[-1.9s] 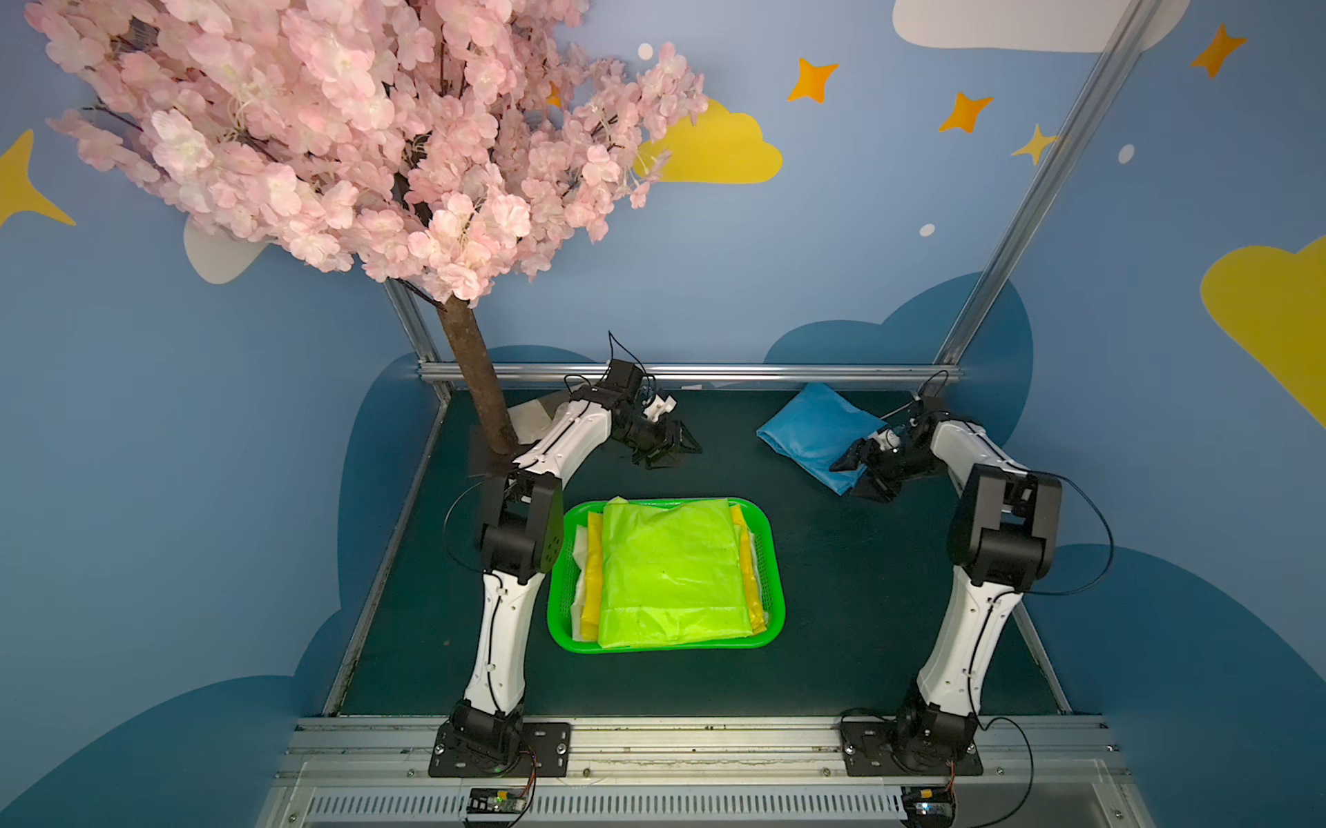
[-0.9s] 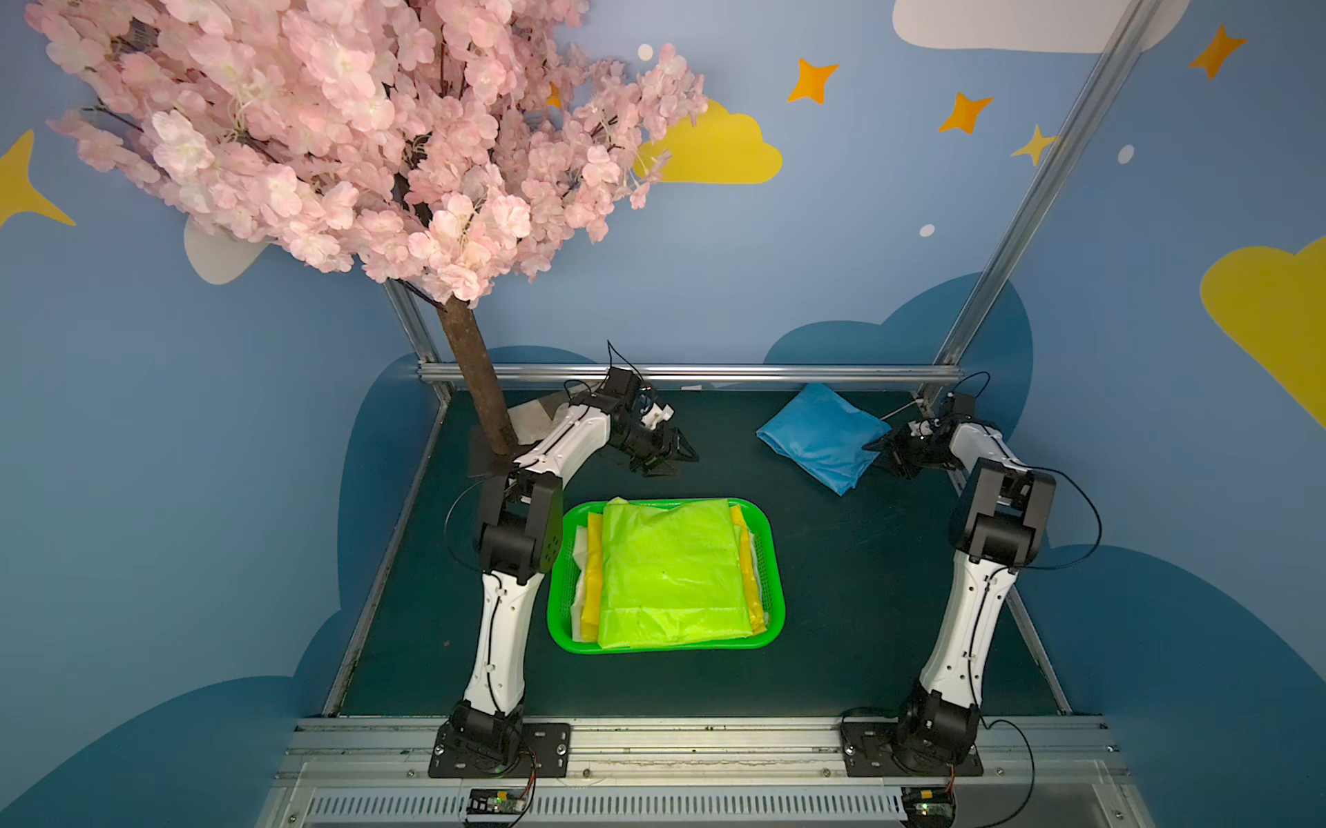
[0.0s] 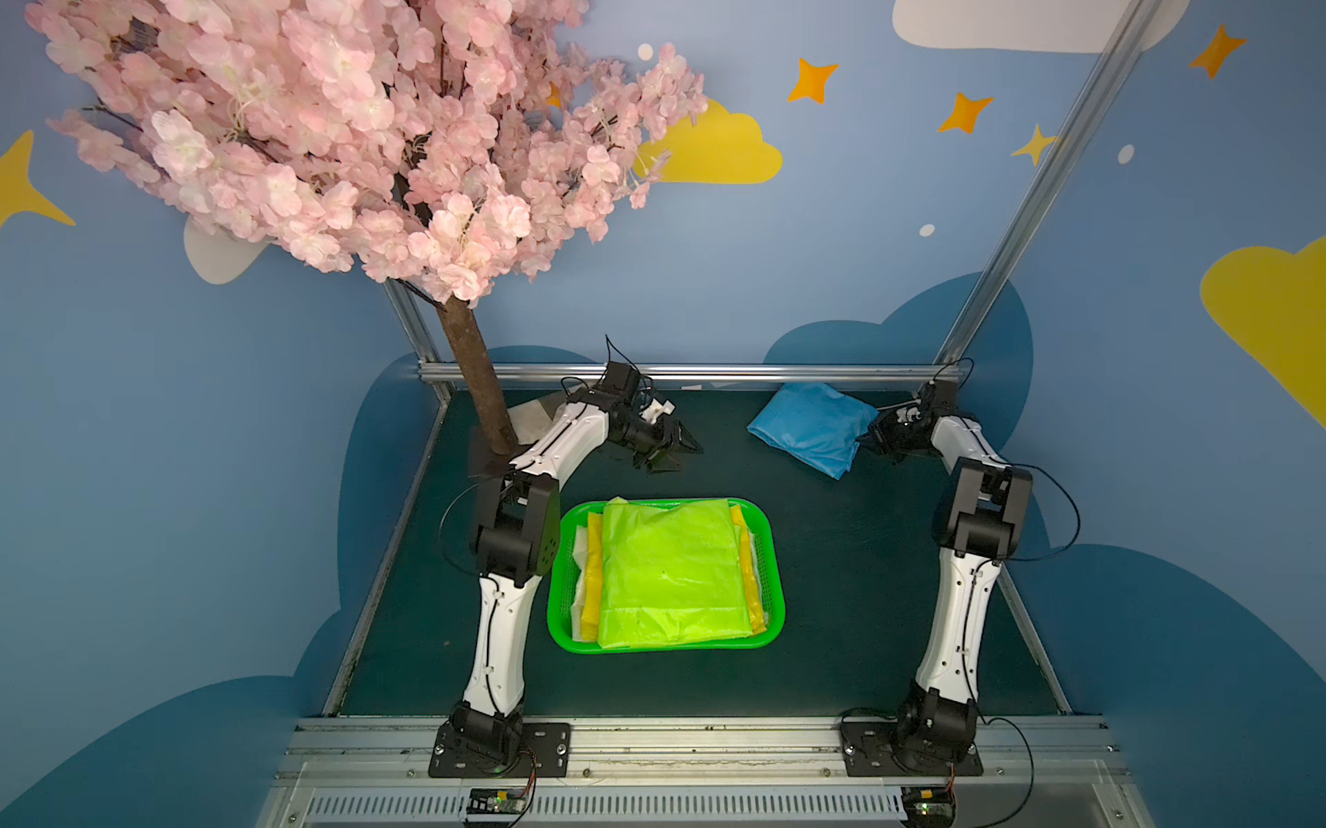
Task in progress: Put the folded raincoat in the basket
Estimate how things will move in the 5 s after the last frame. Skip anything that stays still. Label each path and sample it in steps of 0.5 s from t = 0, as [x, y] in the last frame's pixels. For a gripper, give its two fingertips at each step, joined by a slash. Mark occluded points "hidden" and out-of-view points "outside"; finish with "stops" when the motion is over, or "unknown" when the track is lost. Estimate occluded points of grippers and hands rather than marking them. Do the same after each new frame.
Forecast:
blue folded raincoat: [812, 426] [864, 424] [812, 406] [840, 416] [857, 425] [830, 426] [804, 428] [809, 438] [842, 444] [912, 460] [883, 473]
robot's left gripper: [685, 464]/[702, 450] [684, 474]/[701, 459] [686, 474]/[704, 460] [685, 475]/[702, 461] [683, 475]/[700, 462] [682, 477]/[699, 463] [681, 481]/[699, 468] [680, 486]/[698, 473] stops
robot's right gripper: [860, 439]/[860, 439] [905, 439]/[906, 439] [849, 416]/[849, 416] [827, 439]/[827, 439] [921, 441]/[921, 441] [922, 438]/[922, 438] [828, 446]/[828, 446] [836, 455]/[836, 455] [887, 471]/[888, 471] [954, 485]/[954, 486] [936, 491]/[936, 491]

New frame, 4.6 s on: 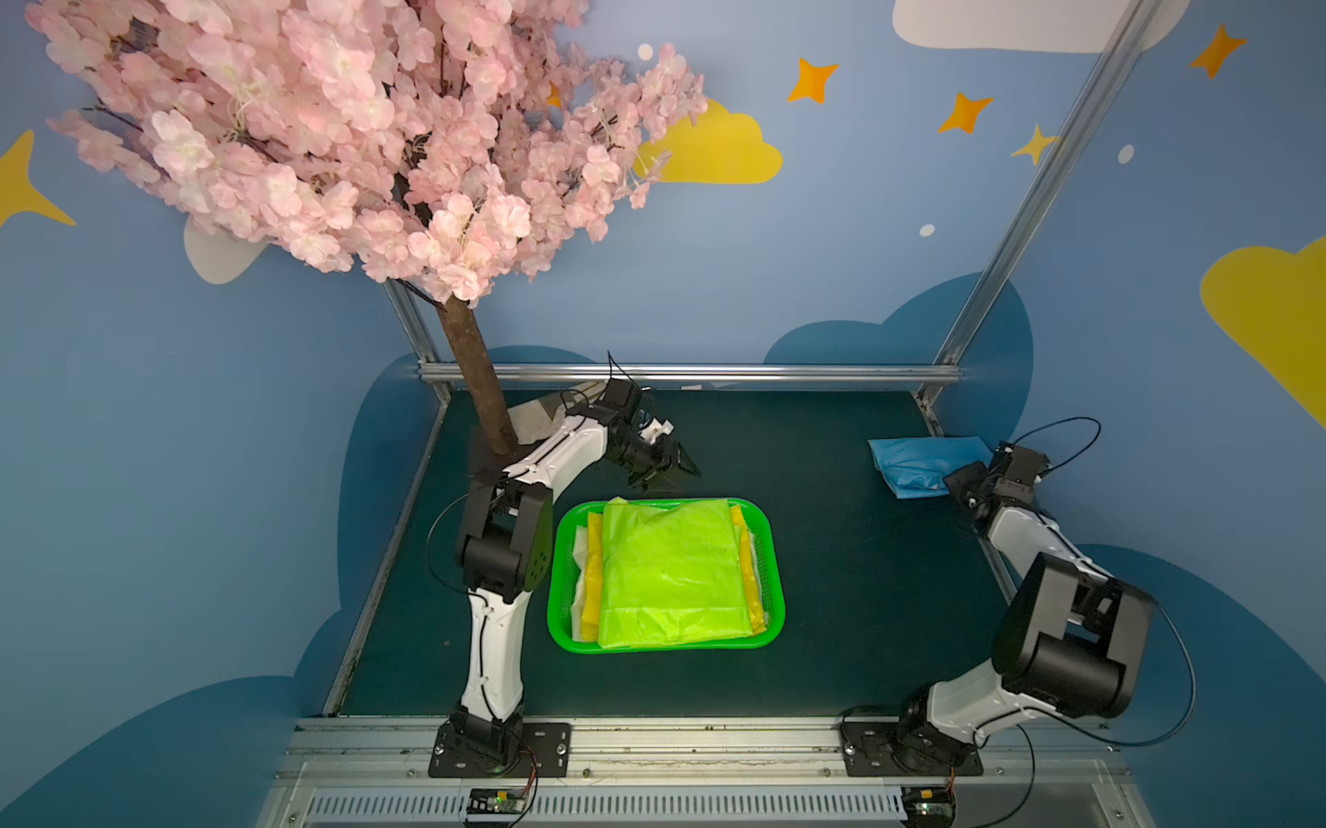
blue folded raincoat: [928, 464] [871, 476] [773, 467] [755, 467] [758, 472] [743, 471] [739, 470] [730, 480] [711, 500] [692, 520] [681, 575]
robot's left gripper: [681, 487]/[699, 474] [683, 492]/[701, 479] [683, 489]/[702, 476] [681, 436]/[700, 425] [691, 460]/[709, 451] [699, 464]/[713, 456] [702, 461]/[708, 457] [708, 433]/[708, 433] [706, 413]/[706, 412] [640, 517]/[640, 516] [612, 580]/[620, 575]
robot's right gripper: [965, 484]/[965, 484] [909, 486]/[909, 486] [793, 465]/[793, 465] [820, 486]/[820, 486] [813, 483]/[813, 483] [790, 473]/[800, 487] [780, 489]/[781, 491] [788, 462]/[788, 463] [795, 437]/[795, 437] [744, 516]/[745, 516] [733, 567]/[734, 568]

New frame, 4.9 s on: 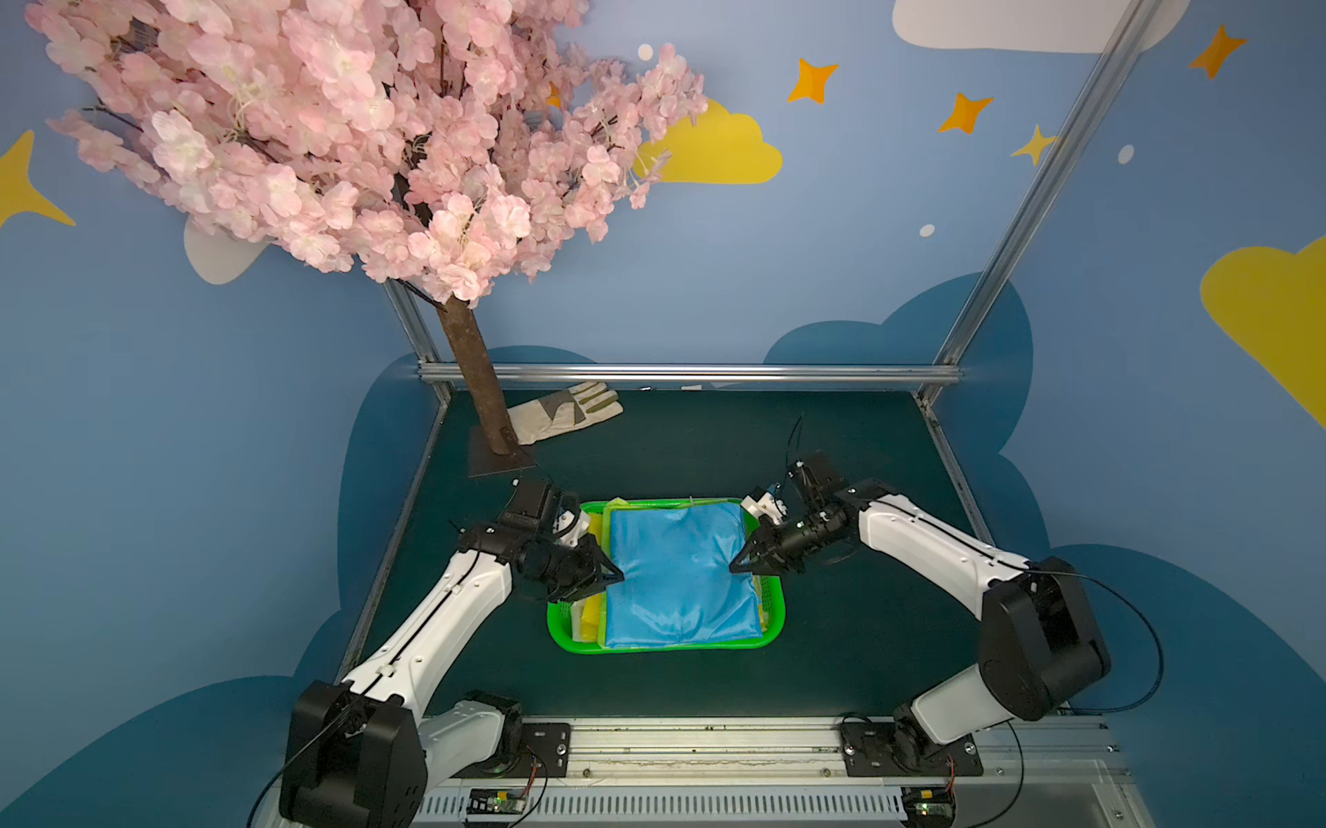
robot's left gripper: [614, 582]/[622, 576] [596, 574]/[612, 564] [631, 549]/[633, 547] [642, 583]/[642, 583] [636, 588]/[637, 588] [641, 576]/[641, 576] [637, 592]/[637, 591] [638, 589]/[640, 588] [633, 613]/[633, 613] [618, 614]/[628, 608] [604, 586]/[623, 575]
robot's right gripper: [733, 568]/[733, 568] [723, 548]/[754, 564] [762, 516]/[788, 523] [713, 588]/[713, 588] [760, 596]/[760, 596] [734, 547]/[734, 547] [724, 522]/[724, 522] [722, 553]/[722, 553] [741, 630]/[741, 630] [747, 583]/[760, 583] [722, 585]/[736, 586]

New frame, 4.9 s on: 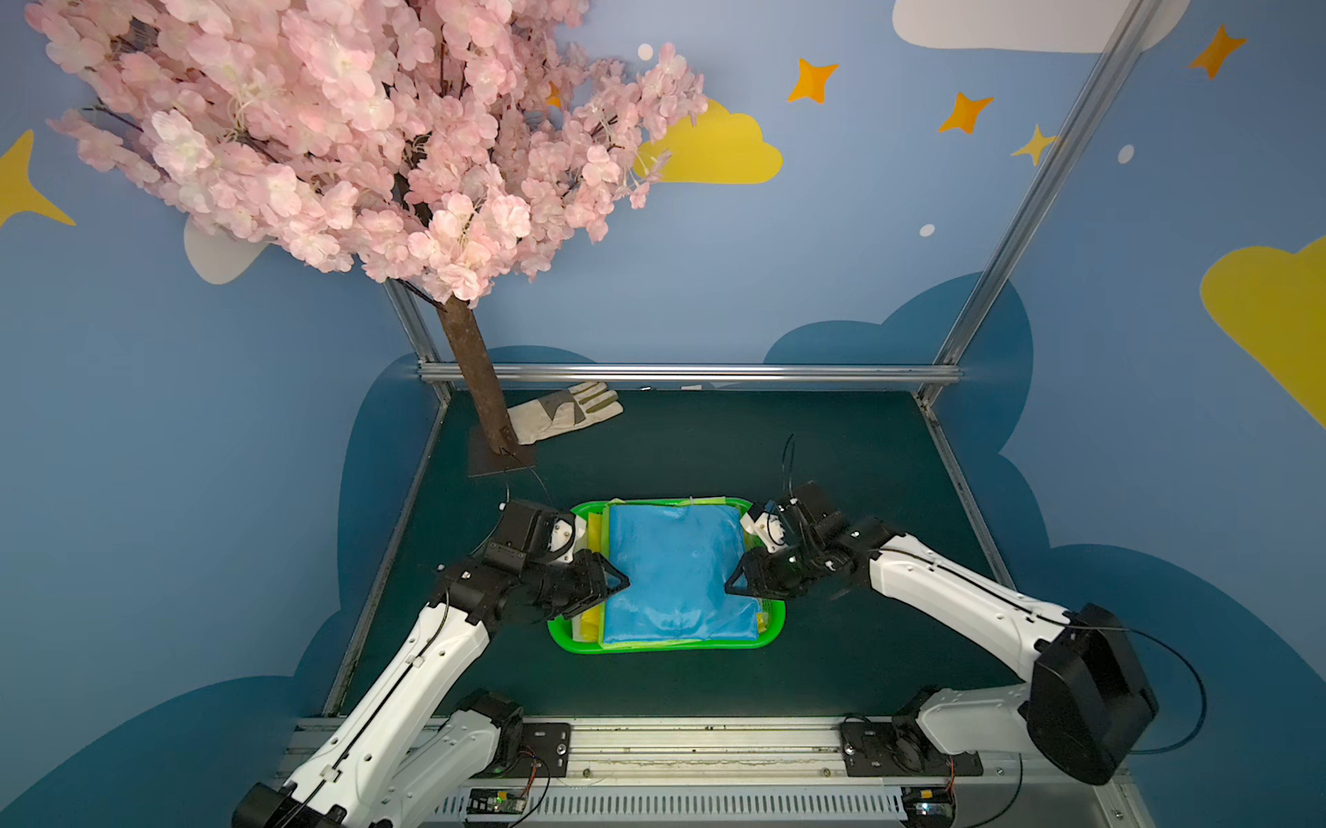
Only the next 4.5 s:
blue folded raincoat: [680, 571] [675, 569] [680, 566] [696, 526] [703, 522] [710, 519] [714, 528] stops
green plastic basket: [665, 575] [665, 575] [671, 573] [684, 542] [689, 537] stops
robot's left gripper: [609, 593]/[628, 582] [576, 568]/[600, 555] [535, 569]/[561, 554] [590, 560]/[593, 557] [596, 545]/[600, 543] [601, 533]/[605, 532] [582, 542]/[612, 529] [497, 521]/[541, 504] [505, 516]/[545, 510] [507, 505]/[556, 503]
robot's right gripper: [728, 588]/[743, 589] [729, 558]/[756, 560] [781, 518]/[812, 526] [780, 535]/[809, 545] [793, 526]/[822, 538] [791, 537]/[794, 538] [790, 548]/[819, 557] [860, 500]/[900, 520] [874, 514]/[919, 528] [852, 506]/[900, 511]

